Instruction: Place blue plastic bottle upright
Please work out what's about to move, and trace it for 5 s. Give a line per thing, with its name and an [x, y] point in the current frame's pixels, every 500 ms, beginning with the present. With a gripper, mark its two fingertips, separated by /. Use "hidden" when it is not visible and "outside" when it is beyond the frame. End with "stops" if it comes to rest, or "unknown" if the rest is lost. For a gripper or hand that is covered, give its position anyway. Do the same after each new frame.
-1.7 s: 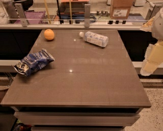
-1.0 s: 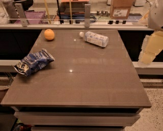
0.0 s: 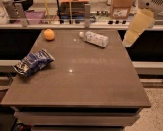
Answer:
robot gripper with yellow fingers: [126, 45]/[129, 16] [120, 42]/[126, 15] [114, 39]/[122, 15] [108, 36]/[118, 15] [104, 35]/[115, 16] [100, 34]/[111, 17] [95, 34]/[107, 18] [92, 34]/[105, 19] [90, 36]/[105, 22] [88, 39]/[104, 25] [87, 42]/[104, 29]

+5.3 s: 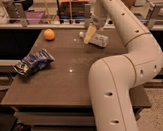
clear plastic water bottle: [95, 39] [95, 39] [95, 39] [94, 39] [93, 40] [92, 39] [92, 39] [93, 39] [95, 37] [98, 34] [101, 30]
robot gripper with yellow fingers: [86, 42]/[102, 29] [84, 43]/[99, 30] [83, 45]/[98, 32] [84, 44]/[94, 34] [85, 42]/[91, 36] [85, 42]/[90, 36] [85, 42]/[90, 36] [85, 41]/[91, 35] [87, 39]/[92, 33] [89, 35]/[95, 29] [92, 31]/[97, 26]

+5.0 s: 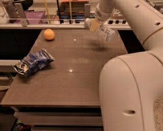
clear plastic water bottle: [101, 30] [101, 26] [99, 24] [98, 22] [98, 21] [97, 21] [97, 21] [94, 21] [94, 22] [94, 23] [94, 23]
robot gripper with yellow fingers: [92, 31]/[97, 26] [91, 27]/[96, 22] [90, 24]/[95, 19] [90, 23]/[94, 17] [89, 22]/[93, 16] [89, 22]/[93, 16] [88, 22]/[92, 16] [87, 22]/[91, 16] [87, 23]/[91, 17] [88, 24]/[91, 18] [88, 24]/[91, 19]

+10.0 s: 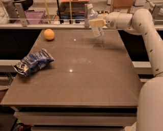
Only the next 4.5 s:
clear plastic water bottle: [96, 22] [95, 20] [95, 19] [95, 19] [95, 20] [95, 23] [95, 26] stops
robot gripper with yellow fingers: [89, 23]/[93, 17] [89, 21]/[92, 16] [89, 20]/[92, 15] [89, 20]/[93, 14] [90, 21]/[93, 16] [91, 23]/[94, 18] [90, 26]/[94, 21] [91, 26]/[94, 22] stops

